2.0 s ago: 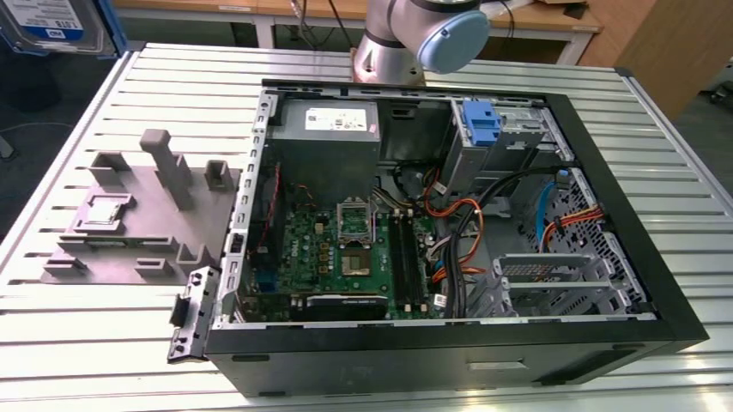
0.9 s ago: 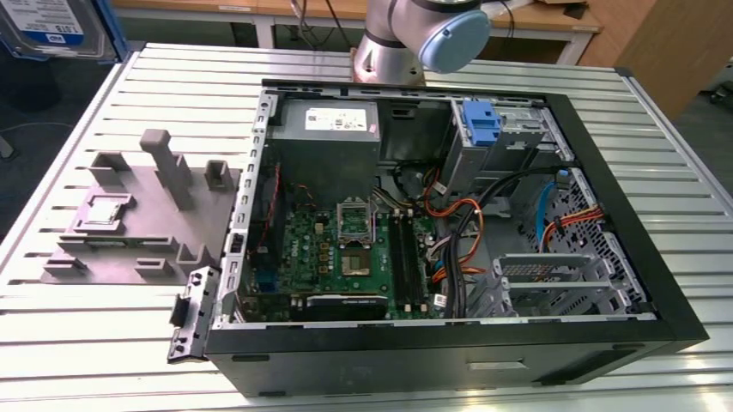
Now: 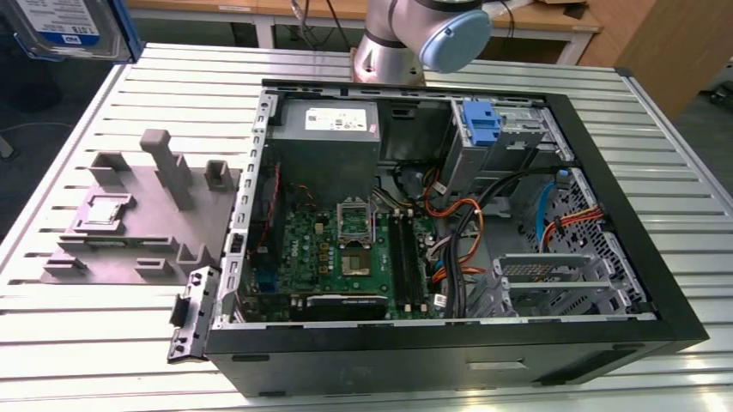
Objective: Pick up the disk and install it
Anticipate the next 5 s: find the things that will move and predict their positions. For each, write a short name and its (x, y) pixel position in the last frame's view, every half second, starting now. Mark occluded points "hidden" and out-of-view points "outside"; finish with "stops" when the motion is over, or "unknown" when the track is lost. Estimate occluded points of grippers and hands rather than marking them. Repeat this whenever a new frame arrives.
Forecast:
hard disk in blue caddy: (64, 15) (65, 15) (65, 15) (65, 15) (65, 16) (65, 16) (66, 16) (66, 16) (71, 16) (76, 17) (81, 17)

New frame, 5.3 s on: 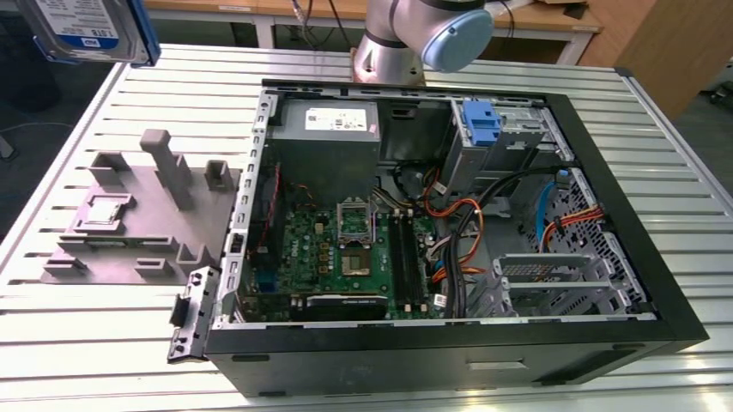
hard disk in blue caddy: (84, 17) (88, 17) (93, 17) (97, 17) (101, 17) (101, 17) (103, 17) (106, 17) (110, 18) (114, 19) (118, 19)

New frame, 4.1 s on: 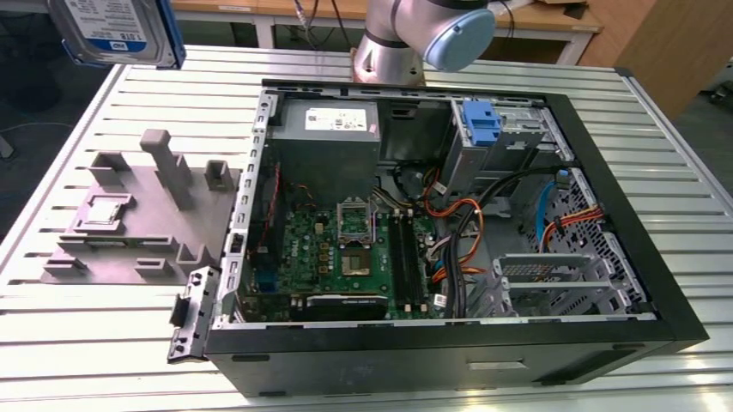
hard disk in blue caddy: (111, 18) (115, 19) (118, 19) (122, 19) (126, 19) (129, 19) (133, 19) (136, 19) (138, 19) stops

